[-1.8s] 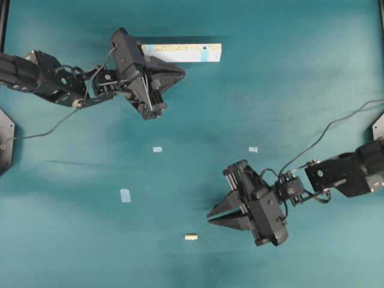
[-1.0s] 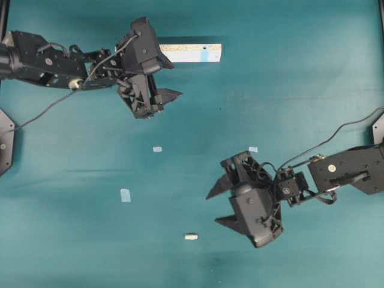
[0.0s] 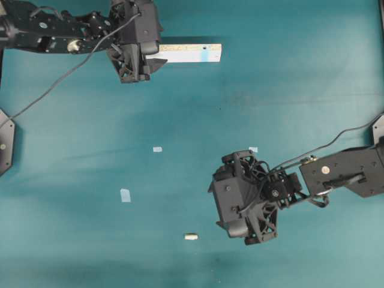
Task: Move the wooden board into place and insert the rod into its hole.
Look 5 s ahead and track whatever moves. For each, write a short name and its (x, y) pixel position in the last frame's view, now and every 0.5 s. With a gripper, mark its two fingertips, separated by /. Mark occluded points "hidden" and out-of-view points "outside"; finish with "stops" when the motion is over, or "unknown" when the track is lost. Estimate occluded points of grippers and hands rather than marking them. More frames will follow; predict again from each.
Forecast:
white wooden board with holes: (168, 53) (168, 53) (168, 53) (167, 52) (171, 49) (185, 63) (202, 96) (204, 119) (204, 134) (205, 139) (205, 142)
robot's left gripper: (160, 26)/(165, 65) (160, 34)/(165, 71) (161, 36)/(165, 71) (162, 49)/(163, 60) (162, 48)/(164, 59) (179, 59)/(180, 70) (195, 96)/(197, 107) (196, 118)/(197, 129) (197, 130)/(198, 141) (197, 134)/(198, 145) (200, 140)/(200, 150)
robot's right gripper: (214, 229)/(206, 190) (212, 229)/(205, 190) (210, 230)/(203, 190) (210, 230)/(203, 190) (212, 229)/(205, 190) (211, 229)/(204, 189) (217, 230)/(210, 190) (217, 232)/(213, 192) stops

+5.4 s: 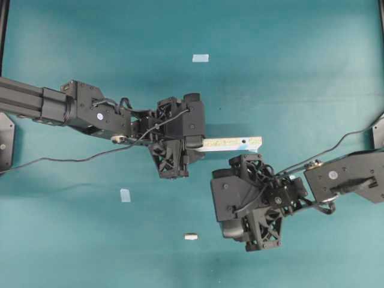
robot's left gripper: (200, 133)/(201, 157) (198, 132)/(199, 156) (183, 123)/(184, 147) (159, 117)/(161, 141) (146, 112)/(148, 136) stops
robot's right gripper: (217, 233)/(214, 194) (214, 234)/(211, 195) (193, 237)/(196, 199) (184, 243)/(187, 208) (176, 245)/(180, 213) (178, 248)/(182, 217) (175, 246)/(177, 225) (175, 241)/(176, 230) (176, 239)/(176, 234) (169, 231)/(170, 226) (168, 210)/(168, 204)

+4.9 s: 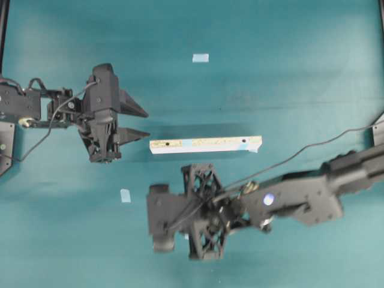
short wooden rod: hidden hidden (193, 161) (208, 154) (223, 146) (235, 139) (237, 137) (238, 138) (238, 139) (241, 139) (244, 140)
robot's left gripper: (143, 113)/(145, 136) (143, 113)/(145, 136) (143, 113)/(145, 137) (144, 113)/(146, 136) (148, 113)/(150, 136) (166, 113)/(168, 137) (188, 119)/(190, 155) (189, 125)/(190, 160) (188, 138)/(188, 150) stops
robot's right gripper: (168, 220)/(168, 215) (176, 179)/(177, 173) (189, 166)/(189, 161) (217, 147)/(216, 142) (239, 139)/(238, 134) (237, 144)/(236, 139) (238, 140)/(237, 135) (238, 140)/(238, 136) (240, 142)/(239, 137) (241, 142)/(240, 138) (247, 144)/(247, 139)

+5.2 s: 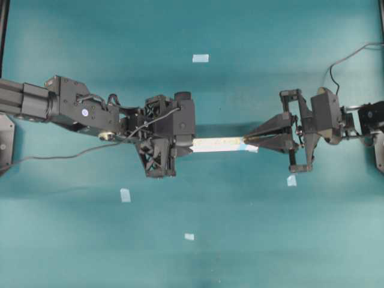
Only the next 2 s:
robot's right gripper: (250, 144)/(250, 140) (248, 144)/(248, 140) (249, 147)/(248, 143) (249, 147)/(248, 142) (253, 153)/(250, 128)

